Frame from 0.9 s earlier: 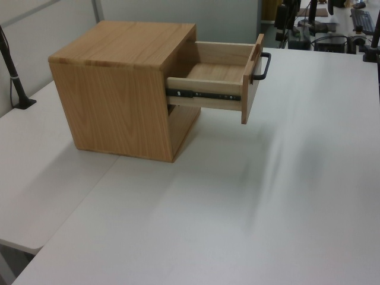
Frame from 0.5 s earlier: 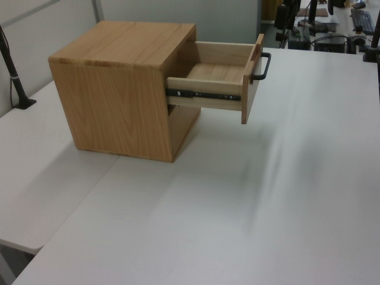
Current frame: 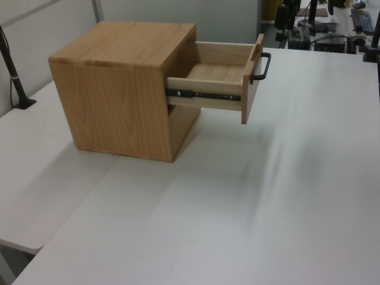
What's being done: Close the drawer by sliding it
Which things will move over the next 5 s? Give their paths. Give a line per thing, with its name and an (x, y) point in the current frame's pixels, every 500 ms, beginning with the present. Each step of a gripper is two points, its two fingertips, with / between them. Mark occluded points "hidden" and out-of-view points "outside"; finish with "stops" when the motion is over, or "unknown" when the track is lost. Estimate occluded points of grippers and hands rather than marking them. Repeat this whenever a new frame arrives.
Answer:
wooden drawer with black handle: (217, 77) (217, 77) (217, 77) (217, 77) (215, 77) (202, 76) (180, 74) (161, 73) (149, 72) stops
gripper: (289, 30)/(279, 41) (289, 31)/(282, 42) (288, 40)/(288, 49) (287, 61)/(287, 61) (274, 76)/(273, 76) (257, 76)/(256, 76) (233, 73)/(233, 73) (214, 68)/(214, 68) (202, 64)/(201, 64) (199, 63)/(199, 63) (216, 62)/(216, 62)

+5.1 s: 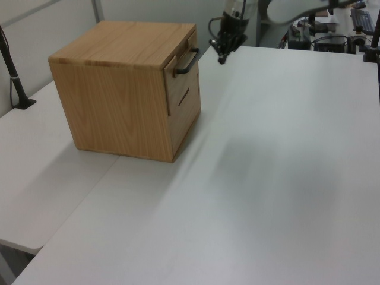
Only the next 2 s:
gripper: (221, 62)/(221, 62) (260, 54)/(259, 54) (286, 45)/(285, 46) (291, 30)/(288, 35) (291, 24)/(281, 32)

